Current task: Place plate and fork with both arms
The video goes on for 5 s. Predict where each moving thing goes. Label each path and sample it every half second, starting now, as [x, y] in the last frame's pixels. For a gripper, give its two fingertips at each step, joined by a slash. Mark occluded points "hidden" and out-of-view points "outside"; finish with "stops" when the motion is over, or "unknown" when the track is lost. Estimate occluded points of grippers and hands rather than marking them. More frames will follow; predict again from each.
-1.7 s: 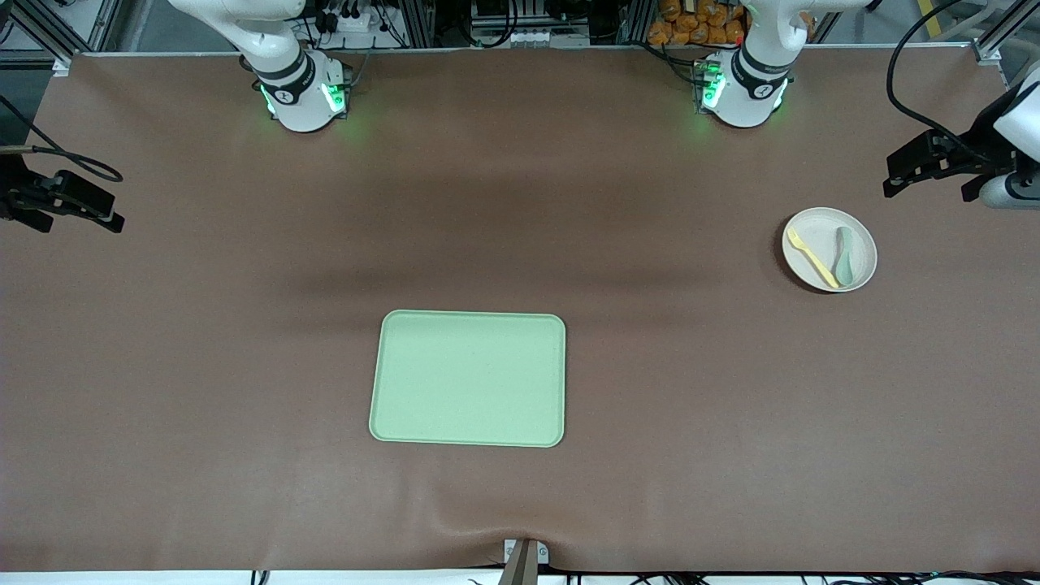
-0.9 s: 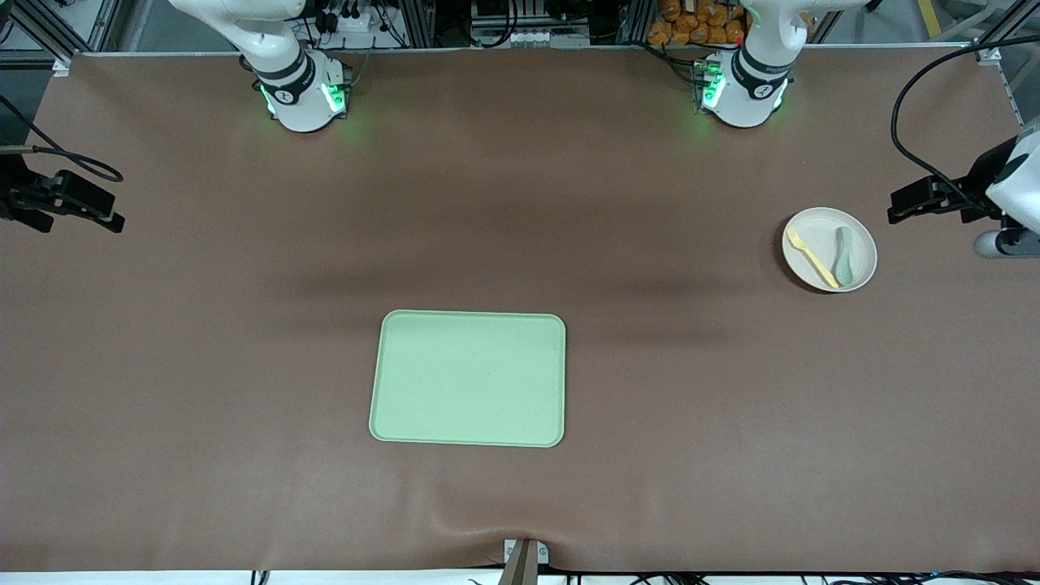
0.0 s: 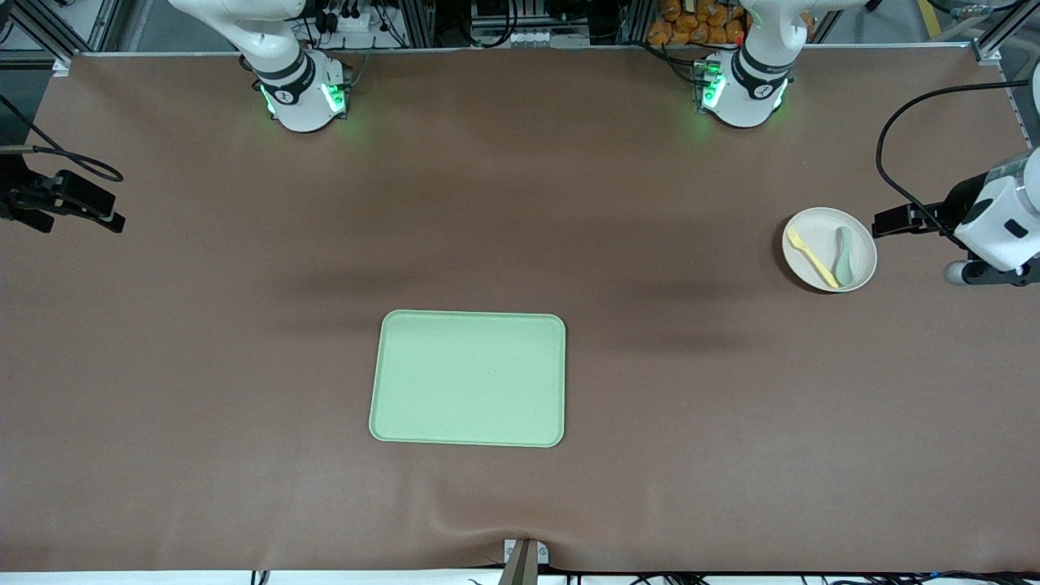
round beige plate: [829, 250] [829, 250] [829, 250] [829, 250] [829, 250] [829, 250] [829, 250] [830, 251] [835, 261] [828, 294] [752, 339]
yellow fork: [812, 258] [812, 258] [812, 258] [812, 258] [812, 258] [812, 258] [812, 258] [814, 258] [817, 268] [811, 301] [738, 345]
pale green spoon: [843, 257] [843, 257] [843, 257] [843, 257] [843, 257] [843, 257] [843, 257] [845, 258] [851, 269] [849, 300] [775, 345]
robot's left gripper: [876, 233]/[937, 229] [864, 253]/[919, 249] [854, 271]/[907, 267] [857, 273]/[907, 270] [868, 266]/[914, 267] [874, 261]/[915, 265] [860, 255]/[898, 260] [864, 256]/[878, 258] [879, 264]/[882, 264] [883, 294]/[885, 294] [812, 339]/[814, 339]

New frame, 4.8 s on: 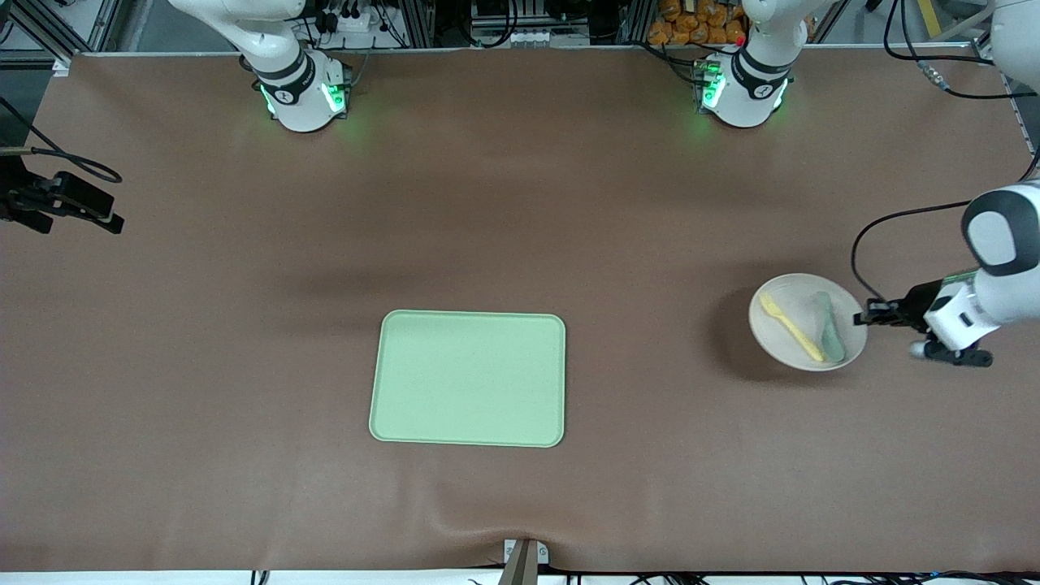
round beige plate: [808, 322] [652, 355] [555, 355] [512, 363] [495, 371] stops
yellow fork: [791, 328] [639, 359] [543, 357] [503, 364] [486, 373] stops
pale green spoon: [830, 328] [674, 360] [575, 360] [533, 366] [515, 374] stops
robot's left gripper: [855, 322]/[857, 322] [686, 357]/[689, 357] [592, 350]/[594, 350] [561, 367]/[563, 367] [539, 366]/[543, 367] [536, 385]/[570, 388] [611, 399]/[656, 397] [741, 324]/[795, 322] [846, 208]/[913, 206] [875, 185]/[943, 188] [888, 178]/[960, 187]
robot's right gripper: [53, 227]/[119, 227] [67, 242]/[130, 243] [89, 268]/[150, 268] [133, 295]/[189, 292] [183, 329]/[236, 324] [222, 345]/[273, 338] [322, 376]/[372, 357] [414, 387]/[454, 363] [454, 386]/[480, 370] [457, 389]/[483, 373] [463, 386]/[487, 370]

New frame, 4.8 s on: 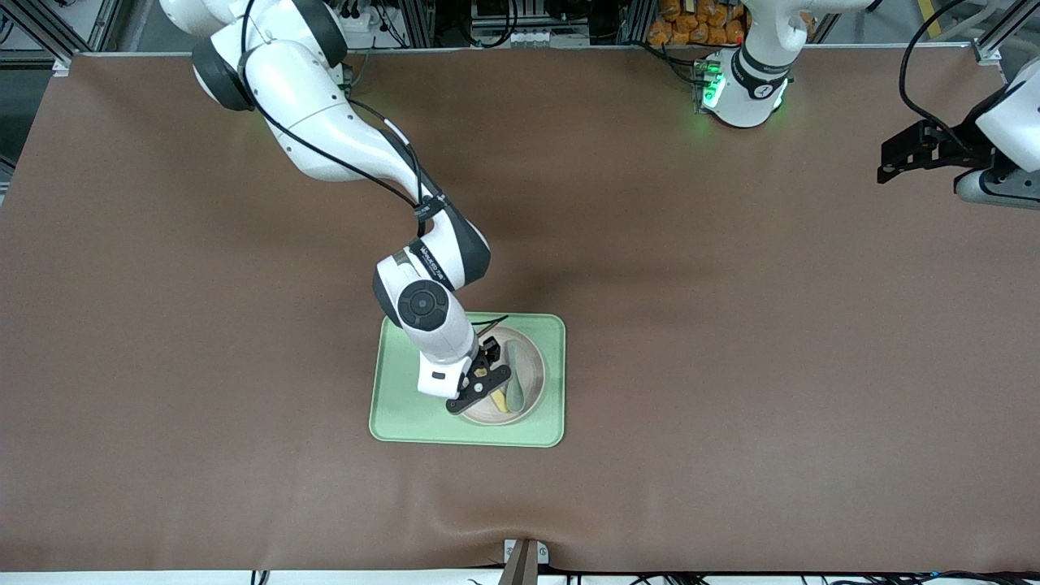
yellow fork: [484, 377] [484, 377] [478, 382] [435, 392] [406, 388] [409, 385] [424, 382] stops
robot's right gripper: [462, 386]/[486, 370] [469, 384]/[485, 373] [472, 382]/[478, 378] [438, 388]/[445, 385] [392, 386]/[399, 384] [403, 381]/[409, 380] [420, 376]/[427, 376] [394, 378]/[430, 377] [330, 387]/[379, 391] [245, 364]/[298, 373] [170, 321]/[227, 326]

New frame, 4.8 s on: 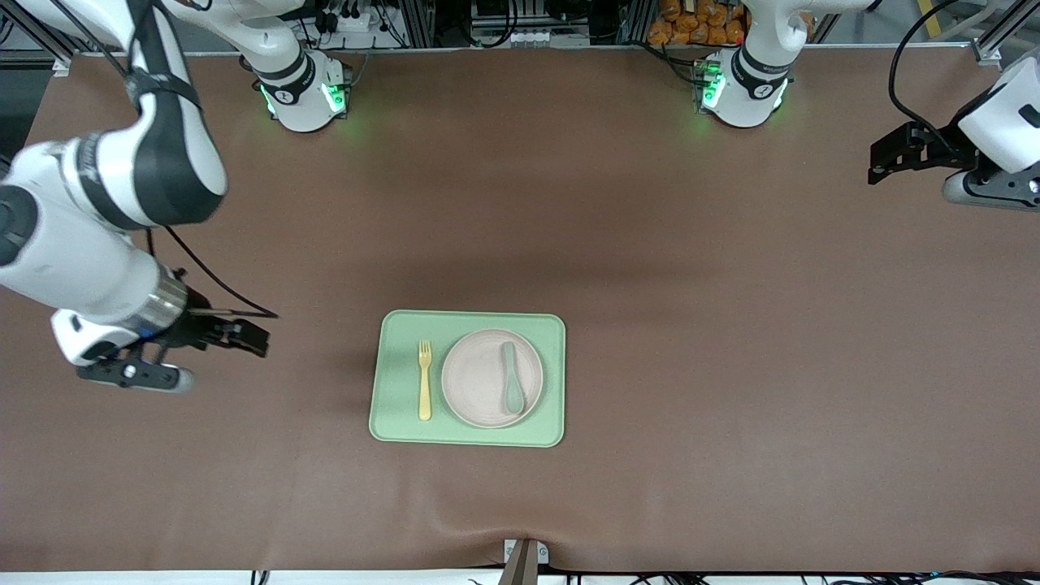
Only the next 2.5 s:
robot's right gripper: [210, 346]/[265, 353] [145, 284]/[203, 289] [90, 232]/[154, 237] [78, 229]/[146, 227] [65, 230]/[133, 227] [62, 228]/[132, 224]

